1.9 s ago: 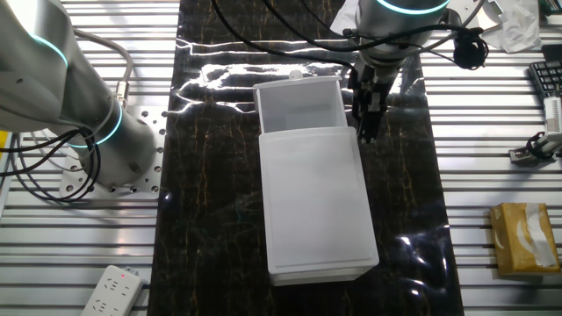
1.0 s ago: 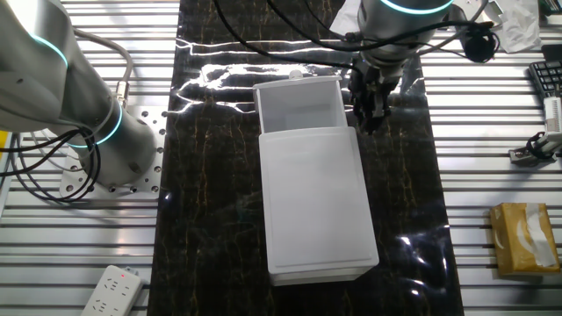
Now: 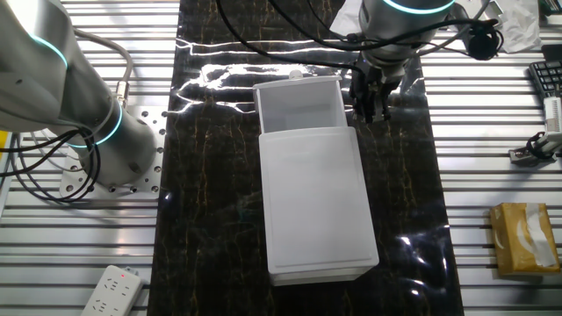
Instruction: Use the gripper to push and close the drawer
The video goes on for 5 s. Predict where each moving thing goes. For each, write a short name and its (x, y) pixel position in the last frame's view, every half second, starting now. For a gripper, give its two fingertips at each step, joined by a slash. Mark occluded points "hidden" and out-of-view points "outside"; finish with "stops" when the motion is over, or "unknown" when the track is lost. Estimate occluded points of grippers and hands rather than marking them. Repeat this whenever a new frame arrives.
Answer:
gripper: (358, 116)/(358, 116) (361, 112)/(361, 112) (382, 95)/(382, 95) (392, 81)/(392, 81) stops

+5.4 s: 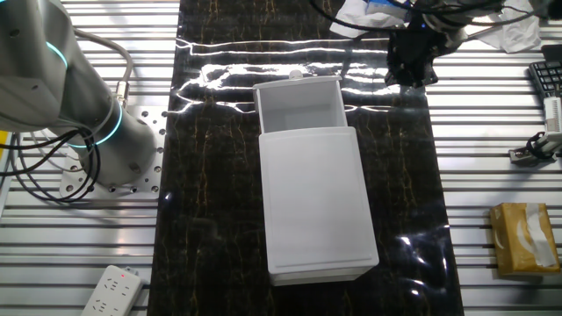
gripper: (390, 82)/(390, 82) (372, 62)/(372, 62) (352, 41)/(352, 41) (351, 41)/(351, 41) (350, 42)/(350, 42) (350, 42)/(350, 42) (350, 41)/(350, 41) (350, 41)/(350, 41) (325, 45)/(325, 45) (308, 57)/(308, 57) (309, 64)/(309, 64)

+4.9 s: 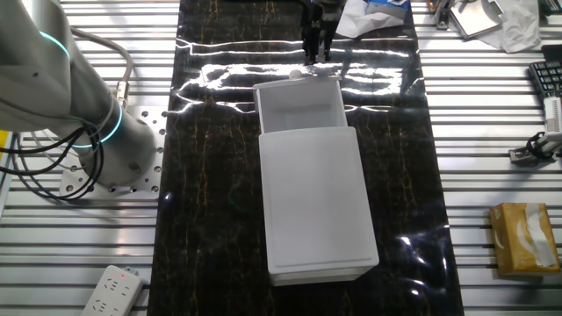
white plastic drawer: (307, 152) (307, 152) (307, 152) (308, 153) (309, 157) (311, 167) (312, 178) (313, 185) (314, 191) stops
gripper: (309, 63)/(309, 63) (309, 67)/(309, 67) (314, 66)/(314, 66) (314, 71)/(314, 71) (314, 80)/(314, 80) (314, 88)/(314, 88) (315, 98)/(315, 98) (315, 107)/(315, 107) (314, 112)/(314, 112) stops

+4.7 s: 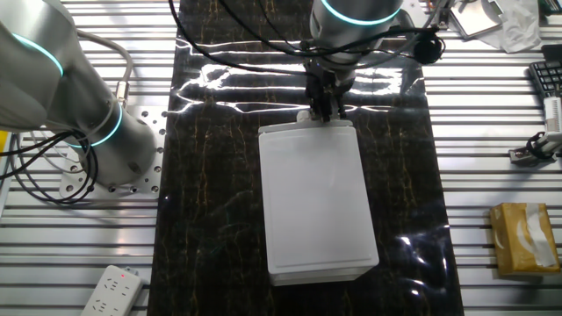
gripper: (315, 113)/(315, 113) (315, 113)/(315, 113) (316, 119)/(316, 119) (317, 119)/(317, 119) (317, 119)/(317, 119) (318, 119)/(318, 119) (318, 119)/(318, 119) (317, 119)/(317, 119) (317, 119)/(317, 119) (318, 117)/(318, 117) (318, 124)/(318, 124)

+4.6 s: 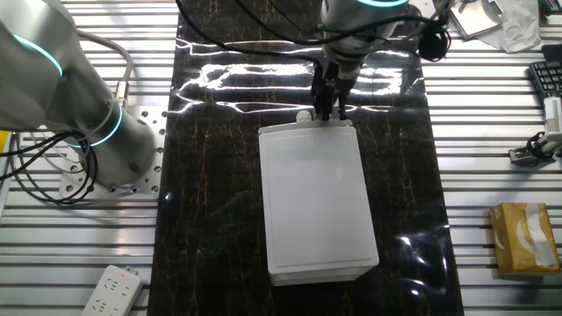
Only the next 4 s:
gripper: (318, 117)/(318, 117) (318, 125)/(318, 125) (324, 125)/(324, 125) (321, 126)/(321, 126) (319, 131)/(319, 131) (322, 130)/(322, 130) (327, 110)/(327, 110) (327, 92)/(327, 92) (322, 88)/(322, 88)

